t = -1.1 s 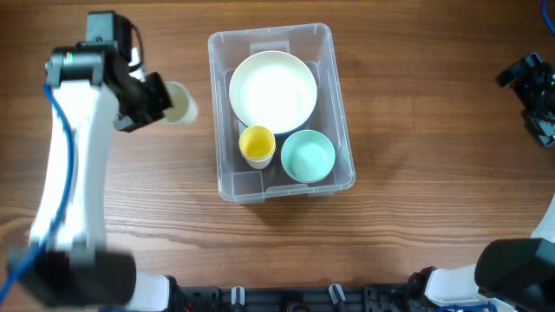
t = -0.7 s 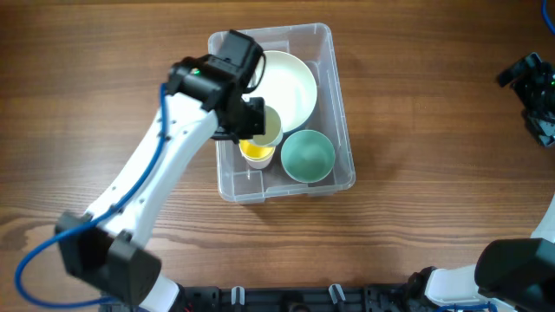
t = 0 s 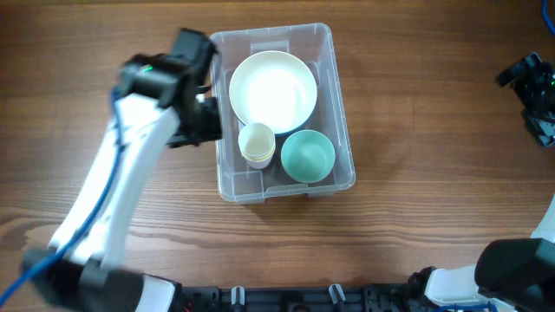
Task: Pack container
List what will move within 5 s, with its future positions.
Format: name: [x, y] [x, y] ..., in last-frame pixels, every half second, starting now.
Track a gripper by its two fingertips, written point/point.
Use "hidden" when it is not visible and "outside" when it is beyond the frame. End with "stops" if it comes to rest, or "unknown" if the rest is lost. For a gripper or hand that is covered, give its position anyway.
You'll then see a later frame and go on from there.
robot's left gripper: [194, 138]/[217, 135] [108, 177]/[167, 164] [98, 148]/[156, 139] [168, 187]/[210, 188] [174, 195]/[213, 196] stops
robot's right gripper: [499, 81]/[527, 122] [499, 81]/[527, 122] [499, 81]/[528, 122] [498, 81]/[527, 122] [498, 81]/[527, 122] [469, 68]/[505, 105] [404, 146]/[448, 151] [382, 178]/[421, 179] stops

